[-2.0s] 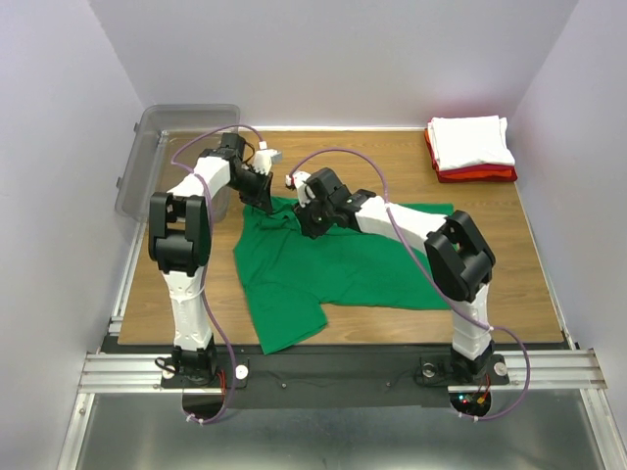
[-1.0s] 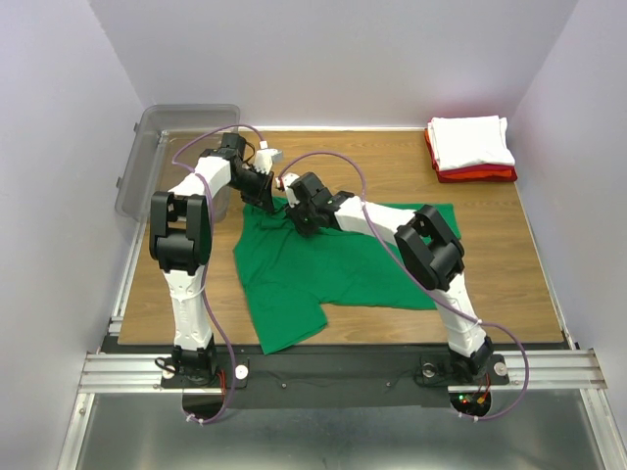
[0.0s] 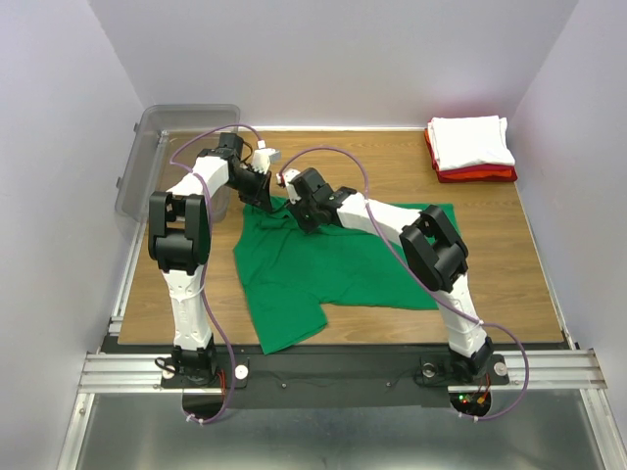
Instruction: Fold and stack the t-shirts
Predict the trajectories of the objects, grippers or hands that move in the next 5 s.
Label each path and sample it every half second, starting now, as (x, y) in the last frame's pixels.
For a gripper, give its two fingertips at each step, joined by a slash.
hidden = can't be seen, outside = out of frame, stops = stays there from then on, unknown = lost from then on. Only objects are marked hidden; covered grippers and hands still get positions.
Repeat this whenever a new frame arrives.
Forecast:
green t-shirt: (335, 267) (335, 267) (335, 267) (335, 267) (335, 266) (337, 266) (339, 265) (339, 261) (341, 249) stops
robot's left gripper: (271, 210)/(271, 210) (271, 210)/(271, 210) (271, 210)/(271, 210) (269, 210)/(269, 210) (261, 218)/(261, 218) (256, 255)/(256, 255) (257, 225)/(263, 229) (267, 218)/(273, 219) (268, 199)/(274, 201) (255, 209)/(261, 217) (249, 250)/(254, 258)
robot's right gripper: (302, 224)/(306, 221) (299, 221)/(302, 218) (301, 223)/(303, 222) (304, 223)/(304, 223) (306, 228)/(306, 228) (308, 247)/(308, 247) (341, 217)/(350, 212) (411, 221)/(419, 219) (407, 204)/(419, 200) (428, 220)/(441, 209) (446, 289)/(453, 277)

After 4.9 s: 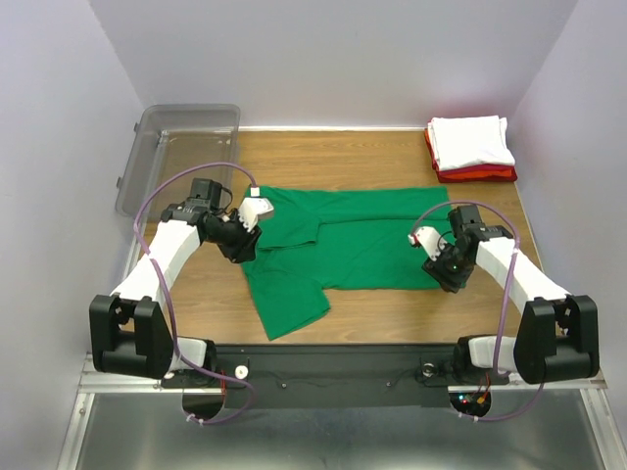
green t-shirt: (341, 249) (341, 249) (343, 248) (343, 248) (341, 251) (343, 244) (345, 232) (344, 226) stops
robot's left gripper: (249, 250)/(255, 258) (246, 253)/(251, 262) (260, 276)/(262, 286) (258, 279)/(260, 290) (255, 289)/(255, 289) (254, 270)/(254, 270) (255, 230)/(255, 230) (256, 221)/(256, 221) (258, 212)/(258, 212) (250, 208)/(259, 221) (247, 239)/(255, 250)
robot's right gripper: (445, 289)/(452, 278) (450, 292)/(456, 281) (454, 286)/(454, 286) (454, 285)/(454, 285) (458, 281)/(458, 281) (464, 269)/(464, 269) (458, 237)/(458, 237) (451, 221)/(451, 221) (448, 217)/(448, 216) (460, 217)/(471, 210) (449, 242)/(456, 241)

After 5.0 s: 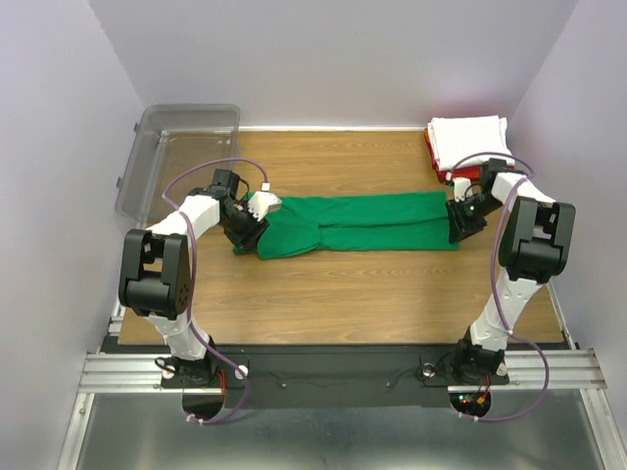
green t-shirt: (345, 224) (348, 235) stops
robot's left gripper: (247, 240)/(255, 250) (248, 259)/(248, 259) (251, 254)/(259, 268) (259, 277)/(266, 289) (265, 275)/(269, 282) (270, 275)/(270, 275) (266, 272)/(271, 281) (264, 271)/(271, 280) (269, 273)/(269, 273) (267, 230)/(267, 230) (268, 231)/(272, 237)
robot's right gripper: (451, 242)/(455, 241) (461, 253)/(461, 253) (441, 224)/(449, 221) (344, 250)/(351, 248) (320, 258)/(328, 257) (321, 258)/(321, 258) (320, 256)/(320, 256) (320, 256)/(320, 256) (319, 255)/(319, 255) (316, 227)/(316, 227) (319, 223)/(319, 223)

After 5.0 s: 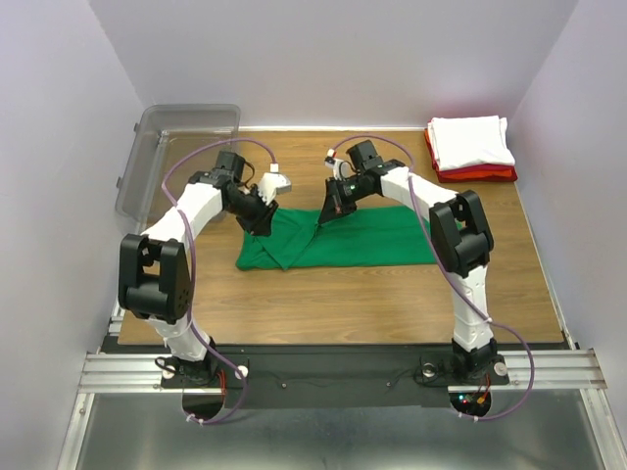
robot's left gripper: (267, 229)/(271, 234) (275, 248)/(279, 256) (278, 242)/(282, 250) (276, 235)/(281, 241) (270, 219)/(277, 226) (286, 232)/(289, 235) (280, 234)/(286, 239) (282, 232)/(286, 235) (291, 186)/(294, 189) (298, 168)/(304, 172) (310, 196)/(314, 199)
robot's right gripper: (319, 222)/(319, 222) (320, 215)/(320, 215) (321, 217)/(321, 217) (324, 215)/(324, 215) (321, 209)/(321, 209) (322, 209)/(325, 210) (346, 185)/(352, 186) (428, 236)/(429, 236) (404, 275)/(405, 274) (390, 252)/(390, 252) (375, 283)/(375, 283)

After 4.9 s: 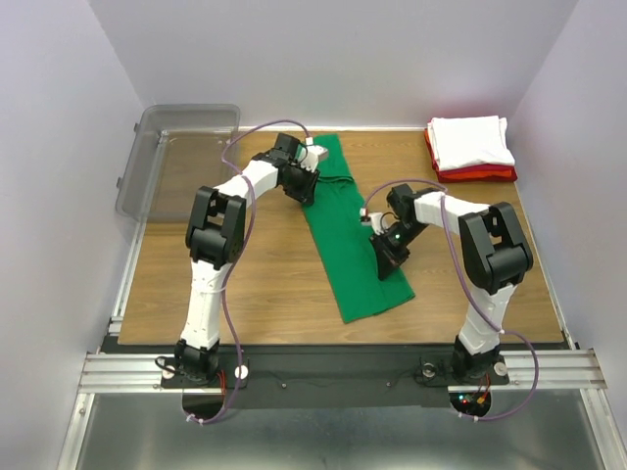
green t-shirt: (351, 232) (337, 221) (337, 221) (337, 221) (337, 221) (337, 220) (335, 214) (336, 202) (336, 193) stops
robot's left gripper: (308, 200)/(313, 202) (313, 184)/(320, 188) (287, 188)/(295, 209) (301, 290)/(297, 312) (306, 295)/(303, 306) (307, 297)/(307, 297) (306, 278)/(306, 279) (308, 231)/(308, 231) (310, 196)/(310, 196) (295, 180)/(297, 195) (302, 231)/(303, 252)
robot's right gripper: (379, 280)/(379, 280) (346, 270)/(350, 269) (368, 267)/(372, 256) (368, 308)/(366, 296) (369, 310)/(368, 301) (366, 300)/(366, 300) (368, 274)/(368, 274) (369, 232)/(369, 232) (364, 200)/(364, 200) (367, 189)/(371, 179) (356, 241)/(358, 232)

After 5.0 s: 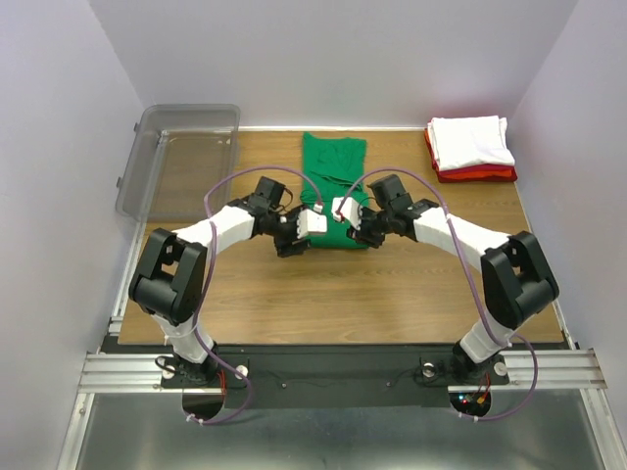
green t-shirt: (335, 193) (335, 193) (335, 194) (335, 184) (334, 232) (330, 246) (327, 255) (326, 271) (324, 276) stops
robot's left gripper: (302, 231)/(303, 252) (309, 237)/(308, 249) (307, 245)/(307, 246) (303, 221)/(304, 221) (301, 274)/(301, 275) (300, 225)/(300, 226) (302, 227)/(303, 227) (292, 251)/(292, 259) (319, 239)/(319, 256) (323, 252)/(323, 259) (323, 260)/(323, 260)
robot's right gripper: (356, 241)/(358, 232) (358, 248)/(360, 239) (363, 249)/(363, 247) (364, 228)/(364, 228) (373, 269)/(373, 269) (369, 230)/(369, 230) (364, 233)/(364, 233) (362, 263)/(364, 257) (339, 223)/(341, 222) (322, 234)/(323, 233) (322, 246)/(322, 245)

